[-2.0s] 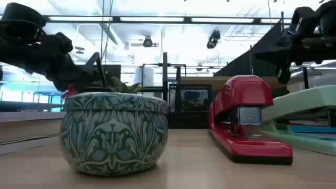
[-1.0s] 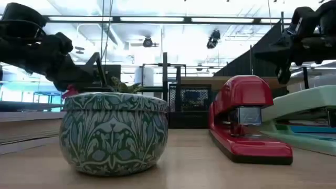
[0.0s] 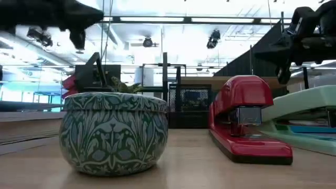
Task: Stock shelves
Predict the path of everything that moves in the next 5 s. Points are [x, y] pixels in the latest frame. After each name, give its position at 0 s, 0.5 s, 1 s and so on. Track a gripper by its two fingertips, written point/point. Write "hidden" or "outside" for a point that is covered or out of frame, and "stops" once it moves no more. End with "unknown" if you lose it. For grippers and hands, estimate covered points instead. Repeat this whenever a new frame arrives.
succulent in white pot: [126, 104] [126, 104] [126, 104] [126, 104] [126, 104] [133, 104] [144, 104] [161, 104] [176, 104] [181, 104] [187, 104]
black mesh pen holder: [190, 106] [190, 106] [190, 106] [190, 106] [190, 106] [190, 106] [191, 106] [199, 106] [210, 106] [215, 106] [220, 106]
dark-covered book: [34, 111] [34, 111] [34, 111] [34, 113] [34, 112] [36, 71] [34, 106] [34, 109] stops
left gripper: [104, 14]/[101, 17] [86, 73]/[93, 71] [75, 110]/[89, 105] [57, 122]/[76, 115] [71, 120]/[87, 114] [85, 115]/[98, 110] [115, 112]/[122, 107] [145, 108]/[143, 104] [174, 103]/[166, 101] [180, 103]/[173, 100] [191, 106]/[182, 103]

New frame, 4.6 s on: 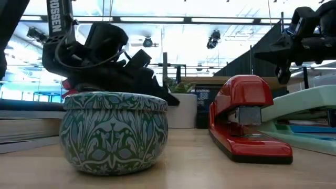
succulent in white pot: [181, 104] [188, 104] [195, 104] [196, 99] [197, 45] [222, 35] [228, 47] [228, 62] [228, 65] stops
black mesh pen holder: [216, 106] [221, 106] [227, 106] stops
left gripper: [180, 103]/[173, 100] [194, 107]/[184, 104] [208, 110]/[195, 107] [212, 103]/[198, 101] [212, 46]/[194, 46] [235, 36]/[215, 37] [241, 49]/[220, 50] [241, 64]/[219, 65] [242, 61]/[222, 63] [243, 53]/[225, 58] [238, 40]/[222, 43]

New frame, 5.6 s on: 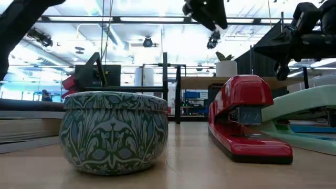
left gripper: [226, 29]/[215, 30] [197, 55]/[185, 49] [196, 63]/[182, 68] [225, 59]/[211, 65] [229, 52]/[217, 56] [223, 38]/[214, 59] [222, 50]/[213, 71] [224, 33]/[216, 55] [203, 18]/[199, 35] [171, 20]/[168, 32] [142, 19]/[136, 36]
right gripper: [253, 47]/[254, 50] [253, 47]/[254, 49] [253, 46]/[254, 49] [253, 46]/[254, 48] [253, 44]/[255, 47] [253, 43]/[255, 47] [253, 42]/[255, 46] [253, 42]/[255, 46] [254, 31]/[255, 35] [243, 29]/[245, 34] [225, 38]/[230, 43]

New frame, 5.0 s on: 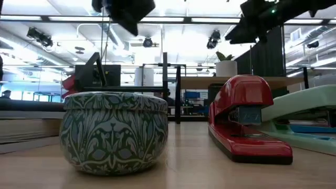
succulent in white pot: [226, 65] [225, 66] [225, 66] [225, 66] [225, 66] [226, 66] [240, 66] [254, 66] [265, 67] stops
left gripper: [142, 19]/[136, 36] [138, 21]/[133, 37] [140, 19]/[136, 35] [143, 18]/[138, 33] [146, 16]/[141, 33] [148, 15]/[145, 32] [150, 15]/[147, 30] [151, 16]/[149, 29] [152, 16]/[151, 27] [155, 16]/[155, 26] [199, 32]/[196, 38]
right gripper: [225, 38]/[230, 43] [222, 70]/[236, 69] [221, 75]/[236, 74] [220, 75]/[236, 74] [215, 74]/[234, 73] [217, 73]/[236, 73] [229, 72]/[251, 72] [242, 71]/[265, 72] [252, 69]/[276, 70] [250, 61]/[276, 62] [241, 20]/[253, 32]

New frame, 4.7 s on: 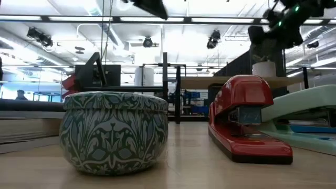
black mesh pen holder: [228, 106] [228, 106] [228, 106] [228, 106] [228, 106] [228, 106] [225, 103] [220, 96] [214, 106] [214, 106] [216, 100]
left gripper: [166, 12]/[166, 20] [222, 46]/[215, 50] [233, 77]/[225, 80] [229, 87]/[220, 90] [228, 86]/[221, 89] [228, 86]/[222, 89] [227, 85]/[223, 87] [229, 67]/[225, 69] [225, 50]/[221, 51] [221, 88]/[214, 91] [226, 82]/[222, 84]
right gripper: [250, 44]/[272, 48] [234, 4]/[240, 22] [241, 14]/[243, 16] [240, 14]/[242, 15] [240, 11]/[242, 13] [240, 9]/[242, 11] [240, 9]/[242, 11] [240, 9]/[242, 11] outside outside outside

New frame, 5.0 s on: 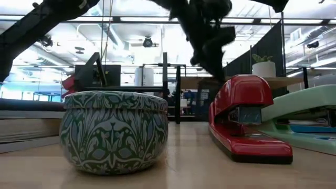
black mesh pen holder: [216, 100] [213, 106] stops
left gripper: [226, 82]/[222, 84] [225, 63]/[220, 65] [220, 98]/[215, 100] [220, 94]/[216, 95] [218, 99]/[213, 100] [220, 93]/[216, 94] [222, 88]/[217, 89] [222, 86]/[218, 86] [223, 88]/[218, 88] [239, 64]/[235, 66] [222, 84]/[217, 84]

